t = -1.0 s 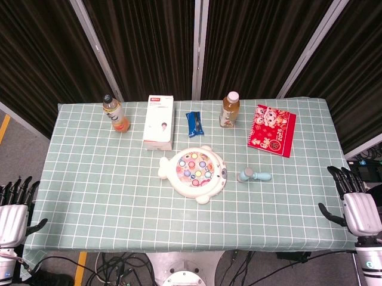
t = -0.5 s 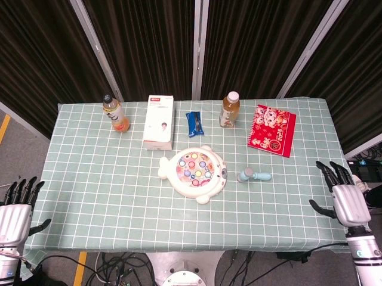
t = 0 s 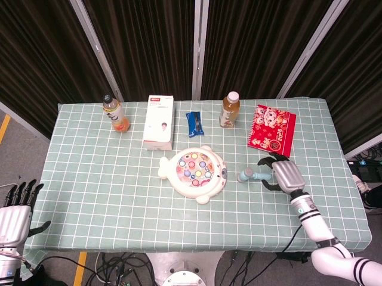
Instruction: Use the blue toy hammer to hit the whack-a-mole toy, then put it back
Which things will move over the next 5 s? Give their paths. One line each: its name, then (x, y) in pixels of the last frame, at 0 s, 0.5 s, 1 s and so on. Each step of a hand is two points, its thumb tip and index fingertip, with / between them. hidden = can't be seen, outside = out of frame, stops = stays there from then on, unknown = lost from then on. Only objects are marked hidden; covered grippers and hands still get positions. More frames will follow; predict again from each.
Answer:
blue toy hammer: (254, 176) (254, 176) (254, 176) (254, 175) (253, 174) (250, 168) (223, 163) (213, 169) (212, 167) (232, 159) (248, 161)
right robot hand: (263, 180)/(258, 164) (253, 181)/(249, 167) (251, 179)/(248, 167) (250, 178)/(249, 167) (250, 176)/(249, 166) (247, 171)/(245, 161) (222, 165)/(217, 155) (213, 171)/(206, 161) (211, 169)/(205, 158) (229, 162)/(225, 151) (245, 164)/(243, 154)

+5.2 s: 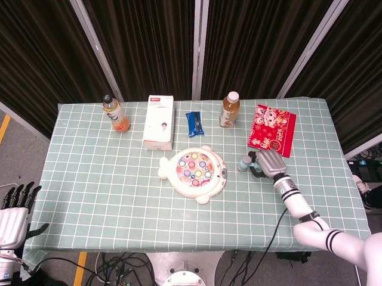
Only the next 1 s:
right robot hand: (251, 167)/(249, 157) (250, 175)/(244, 158) (250, 173)/(243, 154)

